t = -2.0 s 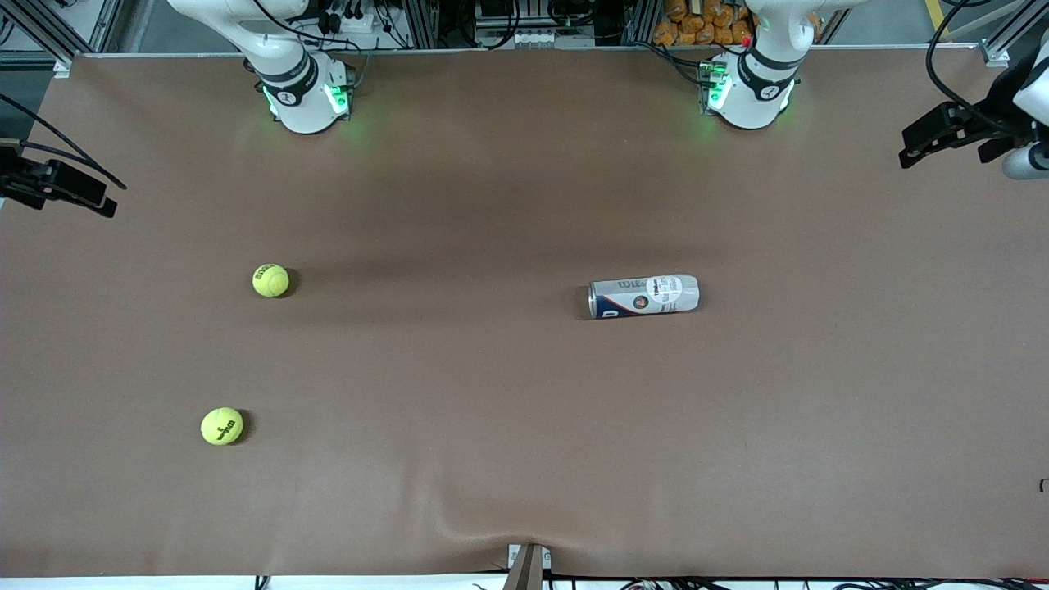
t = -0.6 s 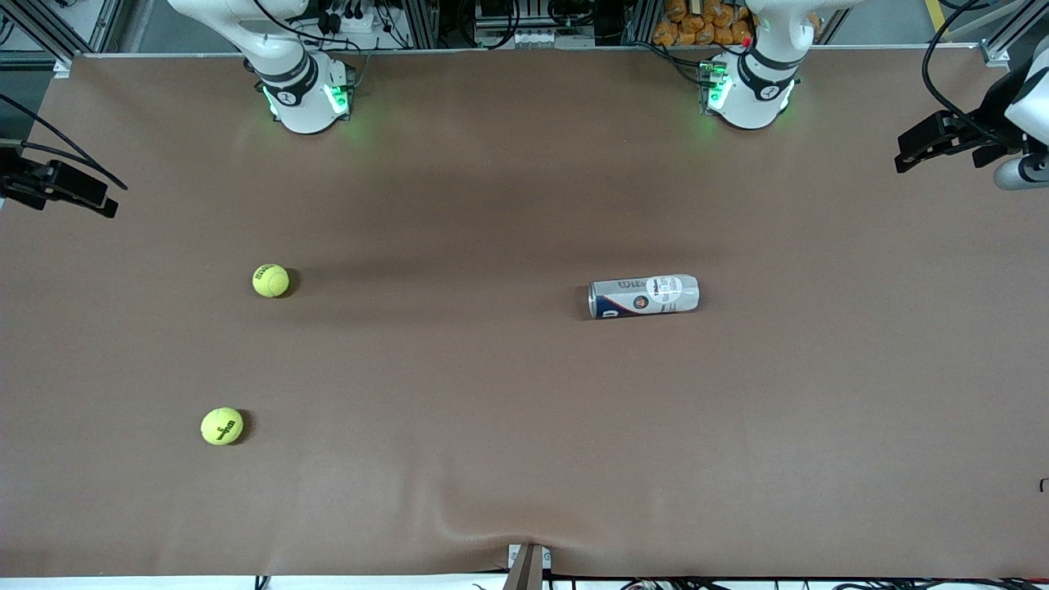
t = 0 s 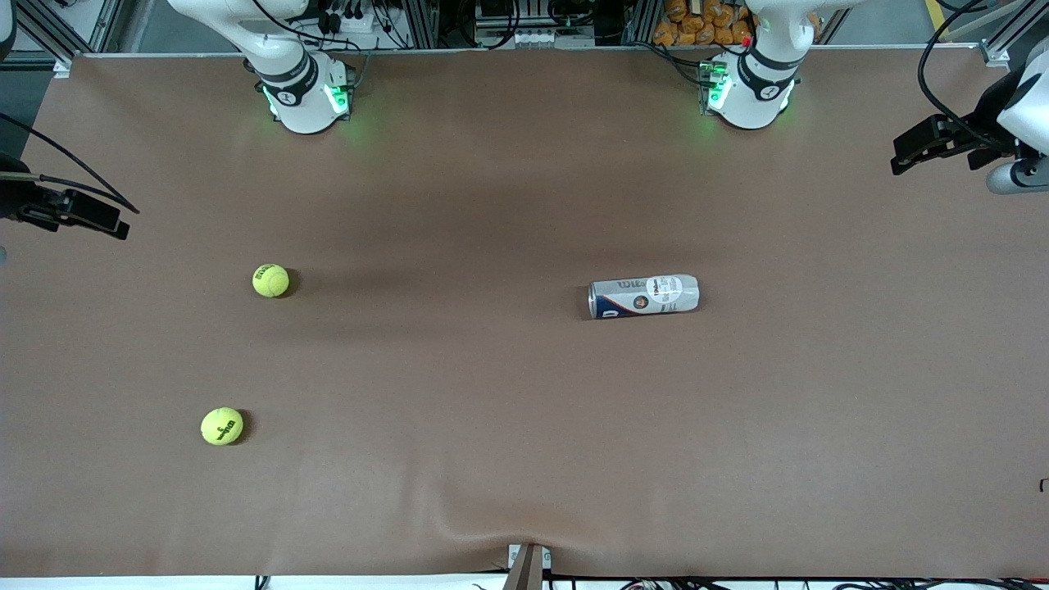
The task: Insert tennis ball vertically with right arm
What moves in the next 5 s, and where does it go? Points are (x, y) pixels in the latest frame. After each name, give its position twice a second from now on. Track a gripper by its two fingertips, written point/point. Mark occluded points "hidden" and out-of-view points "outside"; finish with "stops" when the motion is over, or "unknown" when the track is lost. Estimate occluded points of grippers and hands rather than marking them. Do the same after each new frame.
robot's left gripper: (895, 170)/(966, 164) (879, 177)/(948, 172) (821, 206)/(885, 208) (742, 229)/(801, 241) (710, 233)/(754, 260) (715, 241)/(745, 277) (709, 247)/(731, 287) (695, 249)/(711, 290) (675, 259)/(683, 300) (678, 264)/(685, 305) (678, 269)/(685, 310)
robot's right gripper: (61, 225)/(124, 232) (62, 227)/(125, 234) (68, 228)/(130, 235) (75, 228)/(136, 235) (89, 228)/(149, 235) (95, 228)/(154, 235) (103, 228)/(161, 235) (125, 234)/(180, 241) (157, 245)/(207, 251) (184, 255)/(230, 261) (197, 260)/(242, 266)

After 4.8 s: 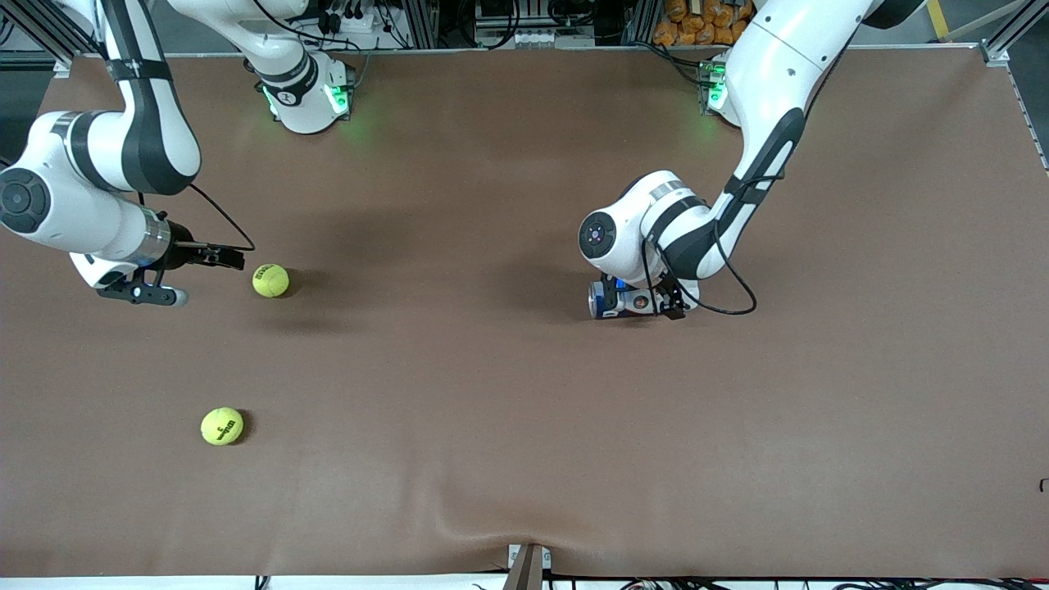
tennis ball can: (644, 297) (644, 297) (644, 297) (644, 297) (644, 297) (639, 306) (614, 316) (569, 335) (513, 351) (499, 352) (508, 347)
yellow tennis ball: (270, 280) (270, 280) (270, 280) (270, 280) (270, 280) (270, 280) (270, 280) (266, 283) (231, 284) (192, 280) (198, 279)
robot's left gripper: (678, 266)/(685, 306) (680, 272)/(688, 312) (676, 274)/(684, 315) (676, 276)/(683, 314) (677, 280)/(683, 312) (672, 288)/(679, 320) (649, 299)/(656, 332) (602, 326)/(611, 359) (542, 351)/(558, 382) (500, 360)/(521, 390) (495, 353)/(516, 383)
robot's right gripper: (193, 258)/(239, 264) (202, 260)/(246, 266) (207, 263)/(251, 269) (220, 266)/(262, 271) (234, 274)/(275, 279) (246, 278)/(285, 283) (252, 278)/(287, 282) (254, 283)/(281, 286) (219, 283)/(250, 287) (179, 281)/(214, 284) (188, 280)/(222, 284)

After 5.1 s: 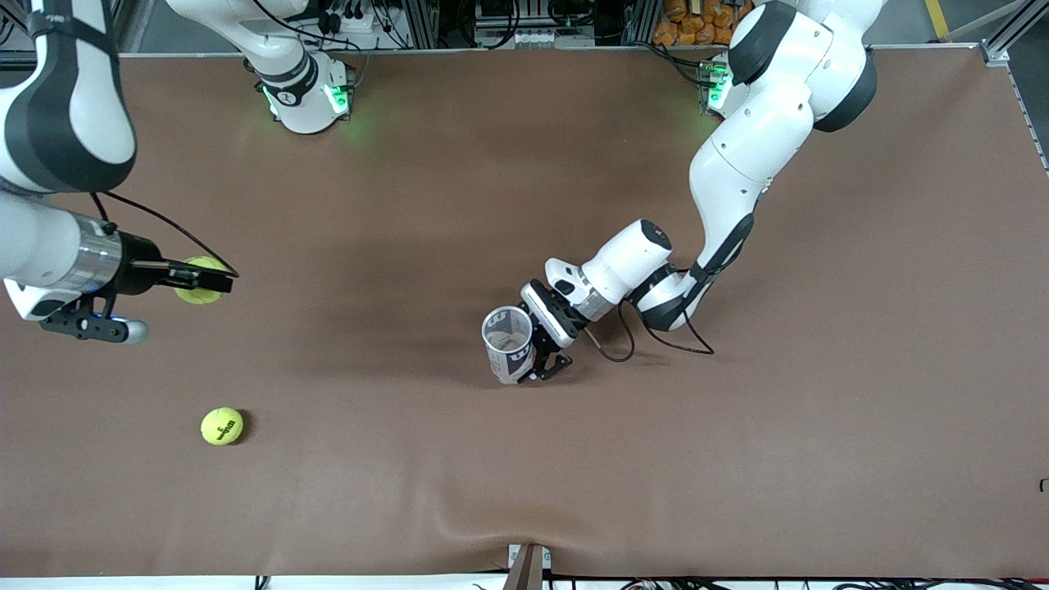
yellow tennis ball: (200, 279) (295, 280) (388, 298) (465, 307) (498, 316) (512, 326) (513, 333) (516, 337) (523, 351) stops
robot's right gripper: (194, 280)/(228, 285) (289, 276)/(325, 286) (380, 292)/(413, 308) (462, 301)/(489, 323) (496, 318)/(521, 339) (506, 319)/(531, 340) (504, 328)/(529, 349) (494, 324)/(530, 353) (477, 330)/(513, 360) (354, 366)/(398, 389) (259, 389)/(307, 401)

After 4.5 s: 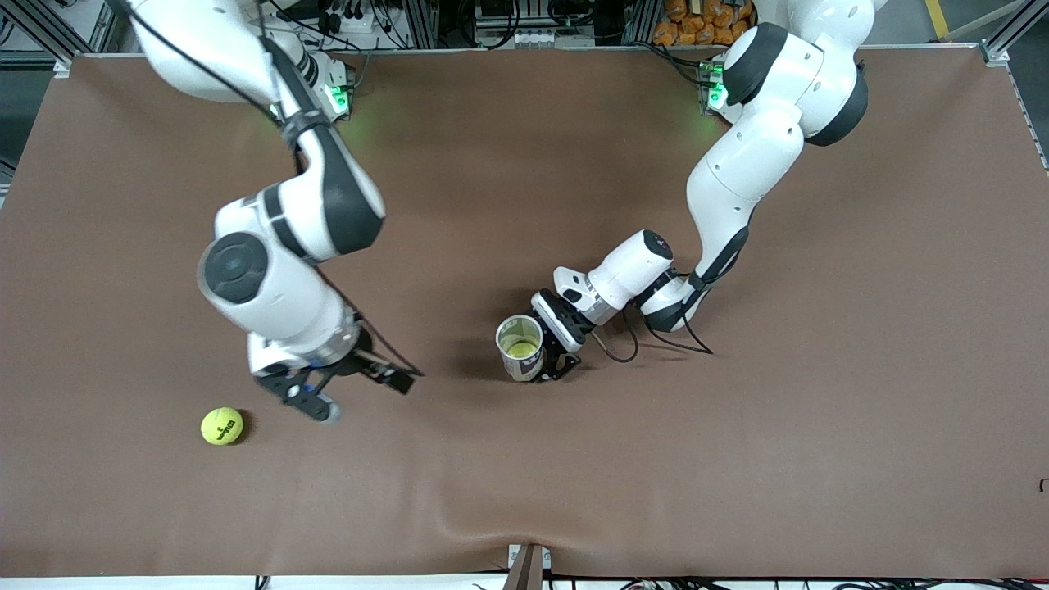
yellow tennis ball: (221, 426) (221, 426) (221, 426) (221, 426) (223, 425) (225, 424) (223, 428) (225, 432) (275, 411) (361, 389) (447, 367)
robot's right gripper: (362, 364)/(405, 388) (264, 388)/(311, 400) (199, 404)/(251, 404) (182, 429)/(233, 415) (191, 431)/(238, 412) (200, 432)/(245, 410) (194, 443)/(238, 418) (207, 446)/(238, 429) (263, 418)/(298, 406) (409, 346)/(443, 349) (489, 326)/(520, 340)

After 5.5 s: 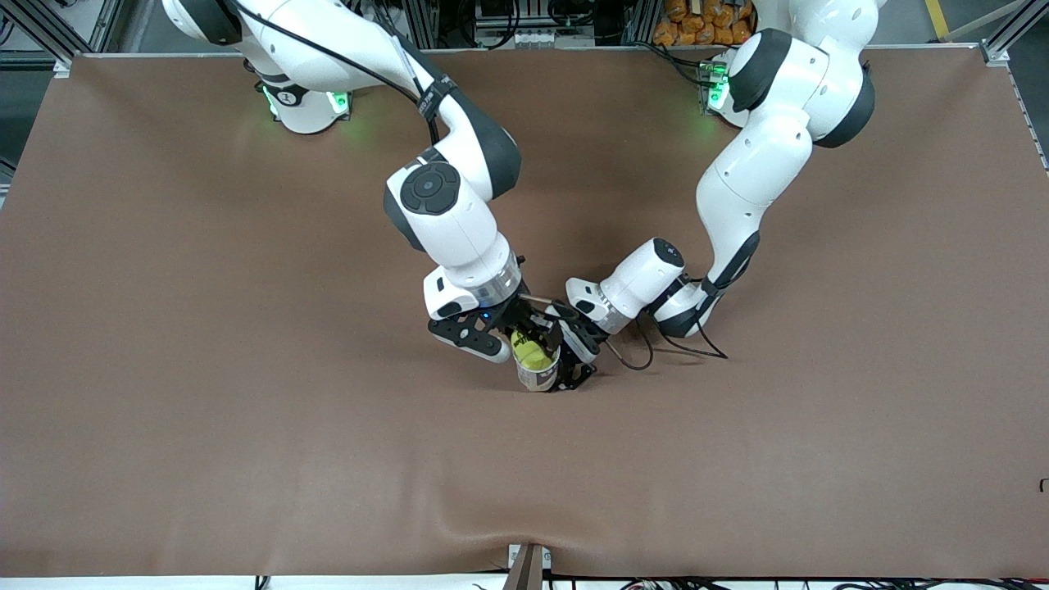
robot's left gripper: (524, 361)/(548, 391) (524, 361)/(548, 391) (524, 360)/(547, 391) (524, 360)/(548, 391) (524, 357)/(550, 391) (536, 358)/(561, 393) (542, 349)/(565, 385) (568, 333)/(589, 370) (617, 319)/(638, 356) (632, 328)/(658, 363) (646, 359)/(680, 384)
robot's right gripper: (519, 341)/(550, 353) (510, 341)/(553, 355) (506, 342)/(552, 358) (424, 371)/(472, 385) (323, 382)/(375, 385) (238, 325)/(291, 323) (125, 267)/(180, 264) (49, 207)/(112, 204) (8, 181)/(73, 183) (23, 191)/(93, 191) (32, 195)/(98, 194)

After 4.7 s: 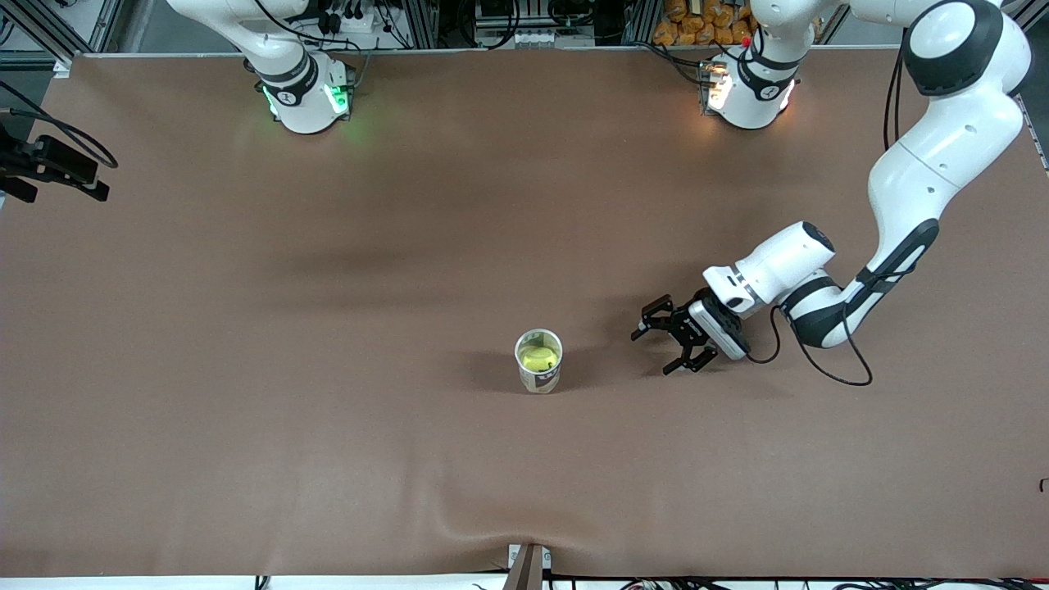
robot's left gripper: (633, 340)/(662, 371) (656, 372)/(692, 391) (649, 392)/(688, 398) (640, 405)/(677, 390) (662, 385)/(705, 361) (727, 315)/(784, 302) (831, 280)/(895, 269) (869, 252)/(941, 243) (890, 215)/(966, 208) (879, 179)/(950, 170) (880, 156)/(948, 148)

